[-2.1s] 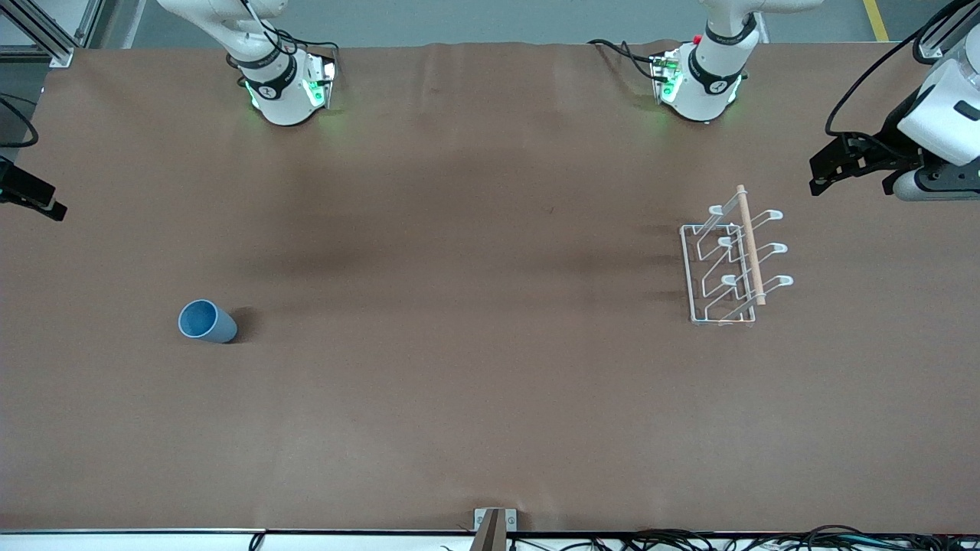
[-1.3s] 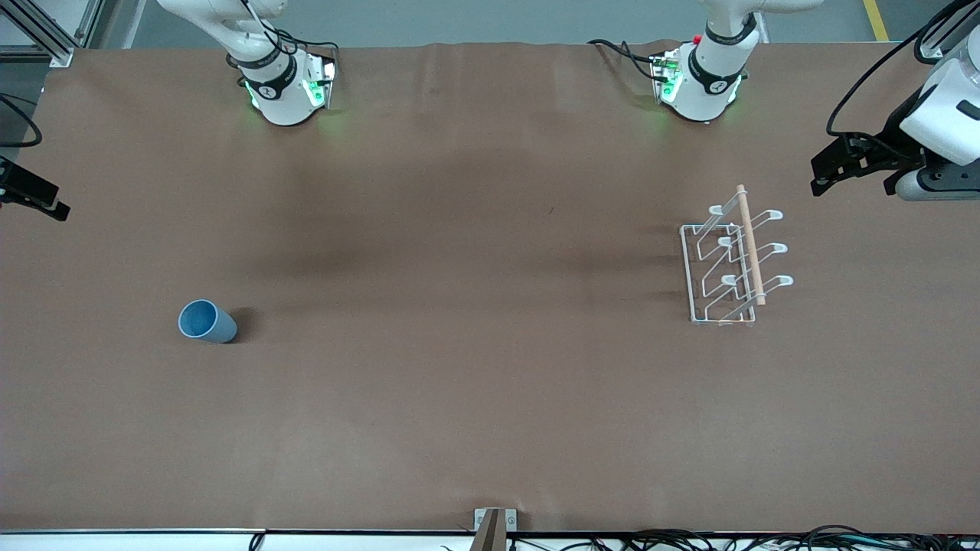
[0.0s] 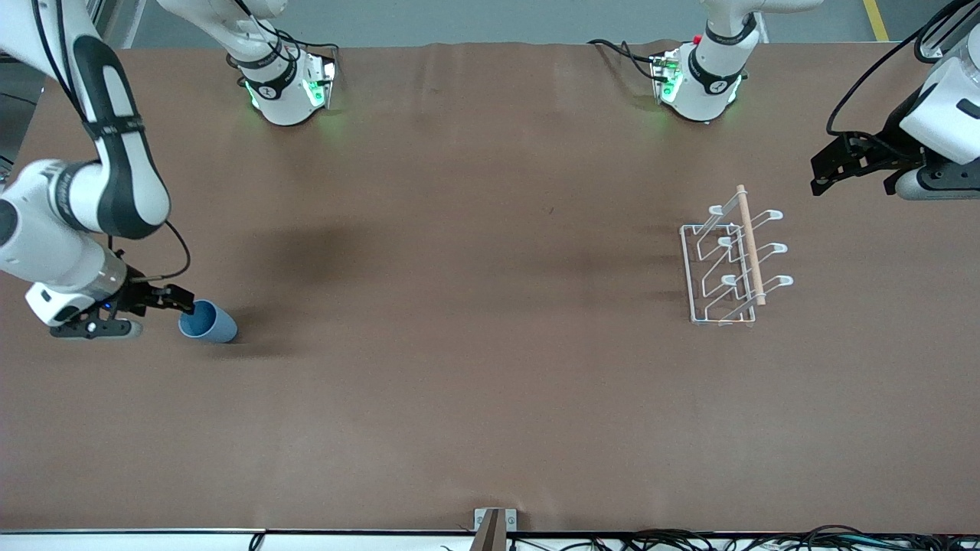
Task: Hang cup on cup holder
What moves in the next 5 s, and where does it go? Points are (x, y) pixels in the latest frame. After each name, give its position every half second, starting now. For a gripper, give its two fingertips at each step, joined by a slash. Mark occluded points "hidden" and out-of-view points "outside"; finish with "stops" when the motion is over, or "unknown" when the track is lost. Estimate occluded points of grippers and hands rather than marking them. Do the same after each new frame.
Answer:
blue cup: (207, 321) (207, 321) (207, 321) (206, 317) (201, 299) (334, 257) (443, 204) (487, 198) (494, 200) stops
robot's left gripper: (816, 191)/(883, 189) (814, 191)/(881, 190) (810, 191)/(876, 191) (809, 191)/(876, 191) (808, 192)/(875, 191) (798, 186)/(867, 188) (740, 167)/(809, 180) (623, 112)/(674, 149) (543, 108)/(573, 155) (514, 137)/(540, 186) (501, 163)/(526, 209)
robot's right gripper: (144, 312)/(189, 310) (158, 324)/(201, 321) (173, 327)/(205, 325) (191, 325)/(193, 325) (178, 303)/(180, 303) (306, 267)/(308, 266) (434, 204)/(436, 203) (476, 196)/(478, 196) stops

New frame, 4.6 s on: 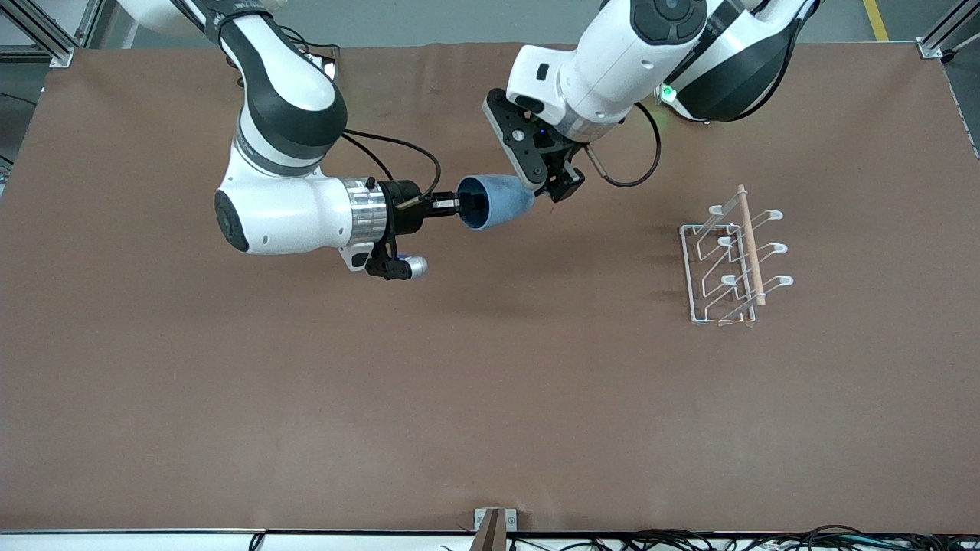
blue cup: (495, 201) (495, 201) (495, 201) (501, 202) (517, 207) (605, 207) (693, 208) (723, 237) (739, 259) (740, 270) (729, 280)
robot's left gripper: (511, 142)/(537, 191) (497, 168)/(521, 213) (492, 178)/(512, 216) (492, 178)/(512, 216) (519, 186)/(537, 223) (616, 191)/(632, 228) (708, 189)/(718, 225) (752, 213)/(755, 250) (759, 247)/(756, 284) (762, 252)/(758, 289) (757, 255)/(753, 291)
robot's right gripper: (481, 200)/(483, 200) (482, 199)/(484, 199) (481, 198)/(483, 198) (478, 197)/(487, 197) (458, 195)/(492, 195) (365, 204)/(402, 205) (207, 216)/(253, 227) (59, 253)/(116, 266) (30, 255)/(92, 264) stops

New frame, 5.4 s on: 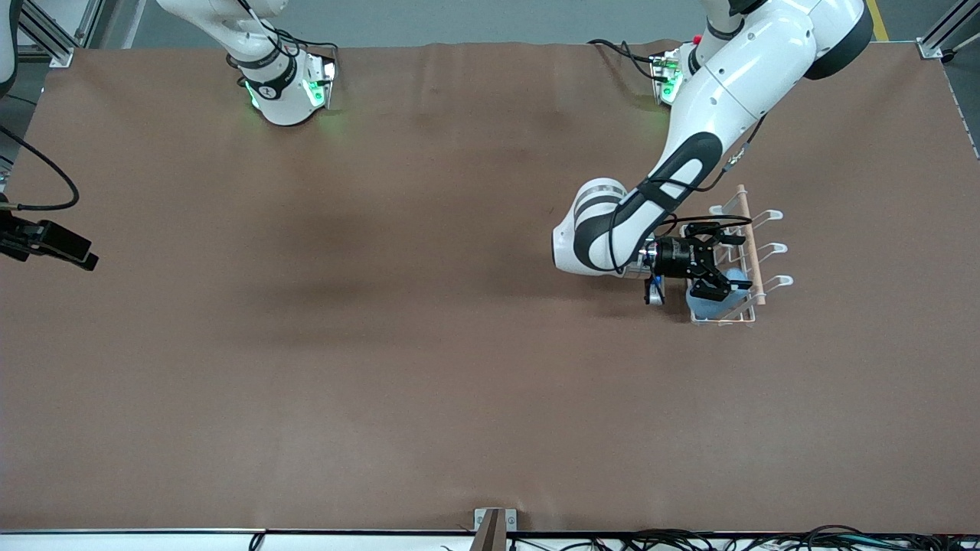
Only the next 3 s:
robot's left gripper: (746, 242)/(753, 283) (745, 235)/(769, 274) (788, 212)/(844, 242) (785, 190)/(852, 202) (803, 183)/(871, 183) (830, 192)/(897, 189) (824, 193)/(890, 189)

